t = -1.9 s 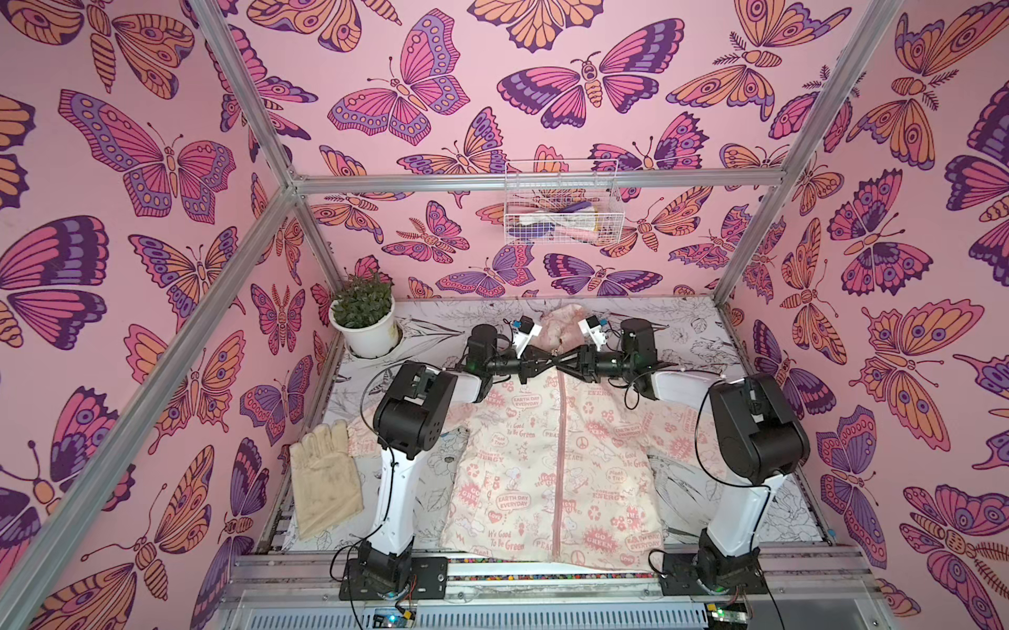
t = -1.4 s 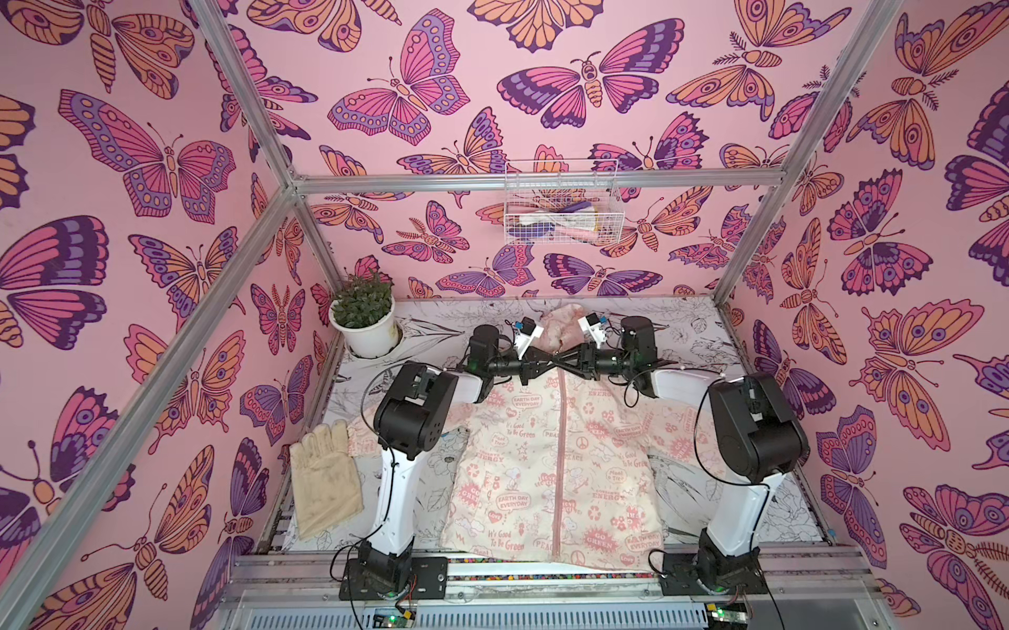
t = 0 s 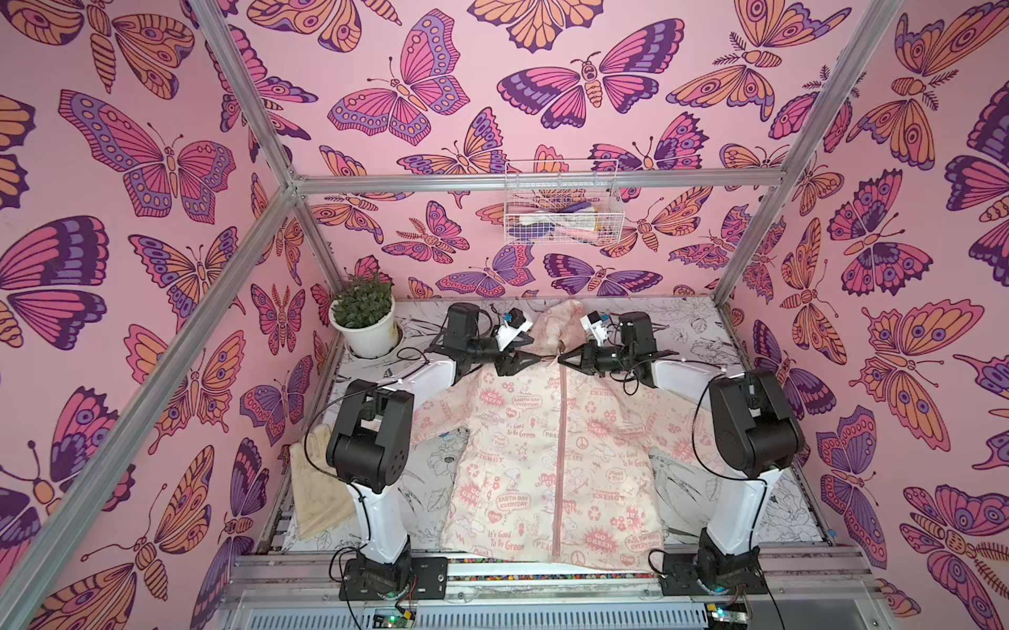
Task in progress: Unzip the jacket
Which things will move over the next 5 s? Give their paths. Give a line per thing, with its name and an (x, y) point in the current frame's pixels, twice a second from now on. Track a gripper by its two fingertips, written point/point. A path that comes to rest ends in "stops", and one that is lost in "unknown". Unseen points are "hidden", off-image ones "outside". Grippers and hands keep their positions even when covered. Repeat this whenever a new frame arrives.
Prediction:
robot's left gripper: (535, 342)/(542, 359) (561, 360)/(563, 376) (560, 353)/(561, 371) (559, 359)/(560, 375) (563, 366)/(563, 367) (559, 357)/(559, 358) (558, 342)/(558, 343) (552, 340)/(552, 341) (543, 333)/(543, 334) (536, 329)/(537, 330) (531, 337)/(532, 338)
robot's right gripper: (559, 360)/(559, 360) (561, 370)/(561, 370) (562, 374)/(562, 374) (562, 375)/(562, 375) (562, 372)/(563, 372) (561, 365)/(561, 365) (559, 372)/(560, 372) (549, 406)/(550, 406) (554, 433)/(554, 434) (551, 484)/(551, 485) (548, 532)/(548, 532)

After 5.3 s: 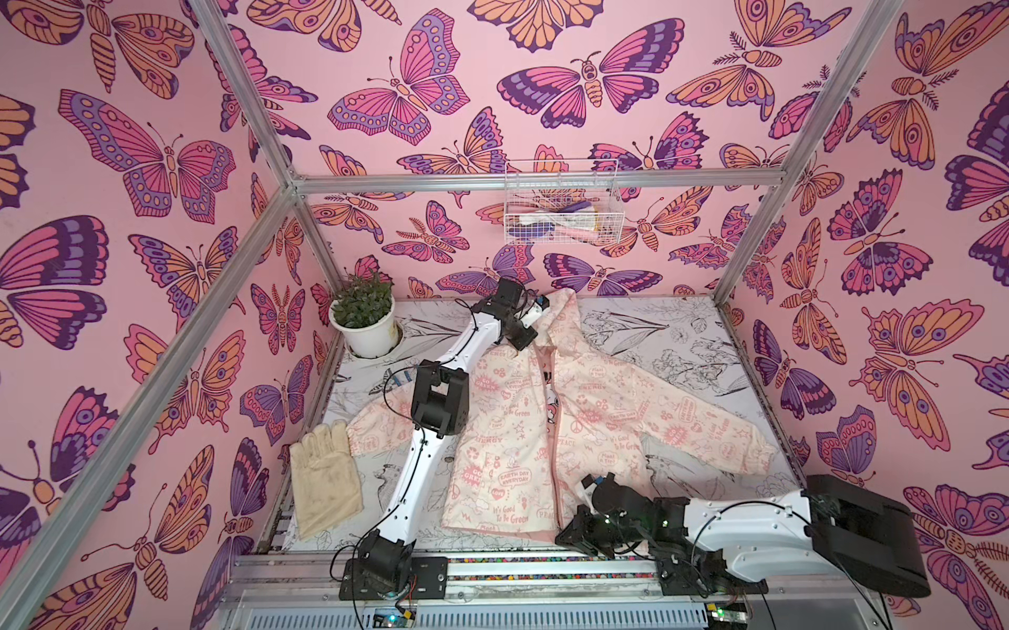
pink patterned hooded jacket: (557, 433) (557, 433) (557, 433) (570, 430) (587, 425) stops
robot's left gripper: (531, 337)/(532, 338) (525, 343)/(531, 350) (487, 322)/(515, 343) (459, 365)/(490, 377) (414, 359)/(455, 361) (367, 393)/(410, 380) (369, 403)/(410, 392) (384, 381)/(423, 378) (391, 390)/(430, 388) stops
robot's right gripper: (557, 542)/(557, 542) (574, 539)/(594, 545) (617, 442)/(625, 449) (632, 391)/(634, 393) (655, 364)/(668, 372) (672, 404)/(695, 408) (656, 381)/(693, 384) (653, 382)/(691, 384) (653, 382)/(690, 384) (659, 382)/(698, 386) (661, 385)/(700, 390)

